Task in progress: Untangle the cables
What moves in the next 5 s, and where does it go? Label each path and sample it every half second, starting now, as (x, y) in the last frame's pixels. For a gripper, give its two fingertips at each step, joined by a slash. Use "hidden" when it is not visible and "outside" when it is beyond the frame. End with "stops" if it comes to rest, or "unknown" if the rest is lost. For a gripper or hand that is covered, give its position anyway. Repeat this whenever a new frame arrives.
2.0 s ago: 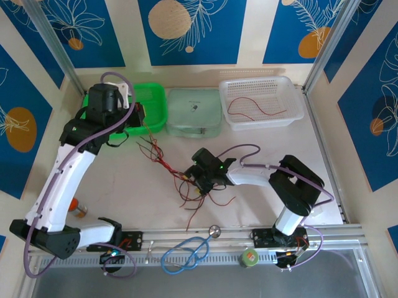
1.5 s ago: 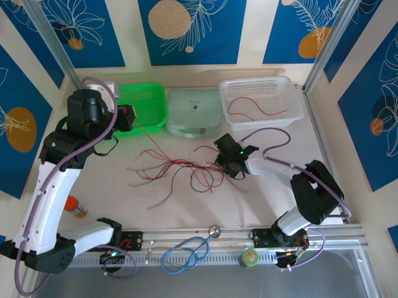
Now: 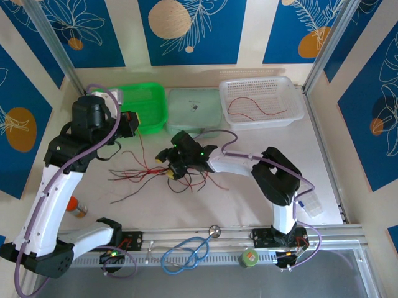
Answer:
red cable: (155, 165) (154, 165) (161, 165) (169, 165) (173, 163) (170, 156) (166, 149) (159, 148) (152, 154) stops
black cable: (168, 176) (164, 176) (176, 178) (189, 180) (194, 179) (186, 173) (179, 167) (170, 165) (164, 171) stops
red cable: (169, 169) (165, 170) (178, 172) (191, 173) (196, 173) (189, 170) (183, 164) (175, 161) (170, 165) stops
red cable: (172, 174) (167, 174) (180, 175) (192, 177) (198, 177) (192, 174) (185, 169) (176, 165) (171, 169) stops
red and black cable bundle: (165, 175) (162, 175) (175, 176) (188, 177) (193, 176) (187, 172) (181, 166) (172, 163) (166, 169) stops
robot's left gripper: (136, 116)/(136, 116) (135, 115)/(135, 115) (129, 115)/(129, 115) (131, 119)/(131, 119) (138, 118)/(138, 118) (141, 104)/(141, 104) (140, 101)/(141, 101) (131, 88)/(131, 88) (135, 98)/(135, 98) (133, 95)/(133, 95) (132, 93)/(132, 93)
robot's right gripper: (159, 161)/(168, 172) (162, 169)/(162, 169) (183, 173)/(183, 173) (208, 166)/(209, 167) (218, 171)/(225, 176) (161, 171)/(170, 163) (156, 165)/(162, 158) (170, 169)/(173, 166) (169, 163)/(176, 155) (161, 170)/(162, 159) (159, 168)/(159, 164)

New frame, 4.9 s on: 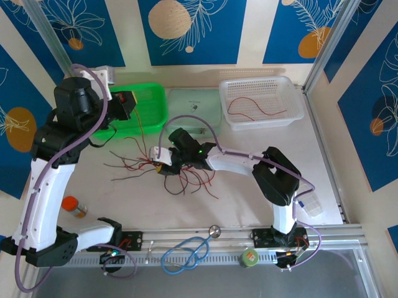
red cable: (151, 155) (156, 152) (162, 151) (164, 146) (160, 142) (161, 144) (165, 151) (171, 160) (170, 157) (168, 154) (168, 153)
black cable: (164, 172) (170, 174) (180, 172) (187, 171) (189, 170) (195, 167) (200, 167) (199, 169) stops
red cable: (169, 166) (177, 168) (186, 167) (193, 165) (196, 162) (201, 160) (206, 159) (204, 162) (203, 162) stops
red cable: (170, 170) (177, 172) (187, 172) (193, 171) (196, 169) (201, 166) (205, 166) (204, 169) (203, 167) stops
red and black cable bundle: (164, 170) (172, 171) (181, 171) (188, 170) (190, 168) (195, 167) (200, 167) (199, 169) (198, 167) stops
robot's left gripper: (133, 94)/(133, 94) (117, 95)/(117, 95) (111, 98)/(111, 98) (102, 91)/(102, 91) (94, 89)/(94, 89) (85, 92)/(85, 92) (105, 109)/(105, 109) (121, 114)/(121, 114) (126, 105)/(126, 105) (133, 107)/(133, 107) (135, 109)/(135, 109)
robot's right gripper: (159, 169)/(159, 163) (170, 169)/(170, 167) (185, 170)/(186, 166) (199, 171)/(201, 167) (211, 170)/(213, 166) (223, 166)/(225, 162) (238, 160)/(245, 152) (211, 151)/(223, 146) (172, 177)/(187, 183) (163, 174)/(178, 183) (164, 163)/(179, 174)

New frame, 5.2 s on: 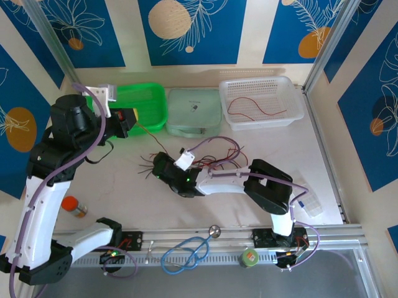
red cable: (168, 153) (170, 145) (169, 134) (151, 122) (94, 121) (115, 117) (127, 124) (142, 119) (157, 108) (185, 89) (249, 50)
black cable: (197, 166) (206, 165) (228, 171) (236, 168) (229, 168) (211, 165) (202, 164) stops
red cable: (201, 160) (211, 158) (230, 163) (238, 159) (232, 160) (217, 159) (211, 159) stops
red cable: (203, 165) (213, 161) (235, 168) (245, 163) (239, 164) (223, 164) (218, 166) stops
red and black cable bundle: (197, 165) (207, 162) (231, 170) (240, 166) (233, 167) (215, 167) (210, 167) stops
robot's left gripper: (135, 110)/(135, 110) (128, 104)/(128, 104) (110, 87)/(110, 87) (80, 76)/(80, 75) (58, 56)/(58, 56) (88, 62)/(88, 62) (106, 76)/(106, 76) (116, 83)/(116, 83) (109, 87)/(110, 87) (116, 113)/(132, 112) (132, 139)/(145, 138)
robot's right gripper: (163, 155)/(177, 165) (184, 158)/(189, 162) (216, 170)/(218, 171) (229, 175)/(230, 176) (218, 177)/(220, 178) (185, 167)/(194, 169) (169, 168)/(181, 155) (135, 146)/(144, 133) (143, 128)/(144, 127) (191, 77)/(191, 77) (260, 24)/(260, 24)

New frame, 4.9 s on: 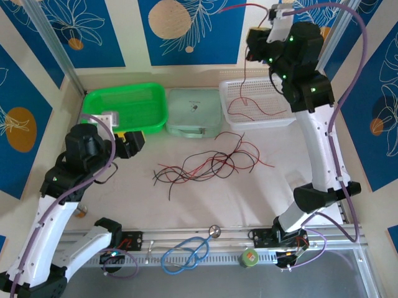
red cable: (248, 48) (251, 57) (254, 86) (255, 99) (255, 103) stops
black cable: (199, 164) (199, 164) (199, 164) (199, 164) (199, 164) (199, 164) (199, 164) (199, 162) (198, 158) (183, 143) (164, 126)
red cable: (210, 159) (210, 159) (210, 159) (210, 159) (210, 159) (210, 159) (210, 159) (210, 159) (211, 159) (216, 162) (222, 167)
red cable: (218, 167) (218, 167) (218, 167) (218, 167) (218, 167) (218, 167) (218, 167) (218, 167) (219, 168) (224, 171) (229, 175)
red and black cable bundle: (208, 168) (208, 168) (208, 168) (208, 168) (208, 168) (208, 168) (208, 168) (208, 168) (209, 169) (214, 171) (220, 174)
robot's left gripper: (127, 133)/(142, 132) (136, 147)/(149, 145) (139, 148)/(151, 146) (139, 149)/(151, 147) (141, 149)/(153, 147) (163, 153)/(175, 154) (179, 159)/(190, 162) (188, 158)/(188, 158) (193, 143)/(193, 144) (192, 144)/(192, 144) (175, 119)/(176, 119)
robot's right gripper: (251, 31)/(252, 31) (252, 45)/(253, 45) (260, 87)/(260, 87) (264, 103)/(264, 103) (263, 112)/(271, 108) (259, 96)/(274, 93) (251, 96)/(268, 93) (230, 146)/(244, 146) (209, 169)/(223, 174) (203, 160)/(213, 168) (224, 175)/(224, 175)

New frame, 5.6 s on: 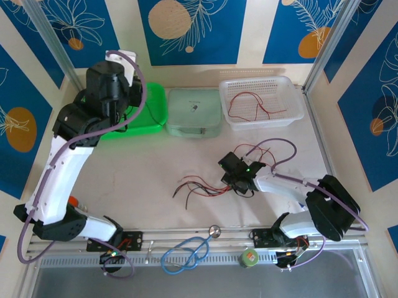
red cable: (229, 172) (228, 173) (228, 173) (228, 174) (228, 174) (227, 173) (226, 173) (225, 163) (231, 125) (260, 85) (258, 93)
robot's left gripper: (131, 77)/(131, 77) (118, 57)/(118, 57) (119, 65)/(119, 65) (134, 94)/(134, 94) (137, 98)/(147, 99) (124, 78)/(146, 80) (142, 101)/(162, 106) (169, 138)/(186, 146) (178, 152)/(193, 159) (178, 158)/(192, 165) (181, 160)/(194, 167)
robot's right gripper: (233, 180)/(234, 180) (229, 180)/(229, 181) (229, 178)/(230, 178) (217, 166)/(230, 171) (227, 171)/(239, 174) (226, 174)/(234, 176) (230, 173)/(231, 173) (232, 142)/(233, 142) (244, 99)/(244, 99) (270, 56)/(270, 56) (264, 68)/(265, 68)

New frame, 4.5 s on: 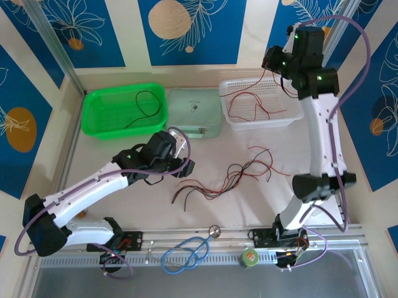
red cable: (260, 85) (258, 93) (257, 104) (257, 108) stops
red cable: (234, 182) (234, 182) (234, 182) (234, 182) (234, 182) (234, 182) (234, 181) (231, 174) (230, 160) (231, 149) (233, 138)
robot's left gripper: (178, 157)/(192, 165) (181, 160)/(194, 167) (186, 159)/(198, 167) (190, 160)/(202, 167) (197, 166)/(209, 175) (210, 180)/(221, 189) (219, 186)/(226, 192) (222, 185)/(222, 185) (227, 146)/(227, 146) (226, 127)/(227, 127) (232, 128)/(233, 129)
robot's right gripper: (270, 56)/(270, 56) (265, 67)/(265, 68) (262, 86)/(263, 86) (263, 101)/(267, 103) (265, 95)/(278, 100) (270, 115)/(283, 121) (262, 145)/(271, 148) (264, 154)/(274, 157) (259, 150)/(273, 153) (237, 158)/(248, 154) (213, 155)/(225, 144)

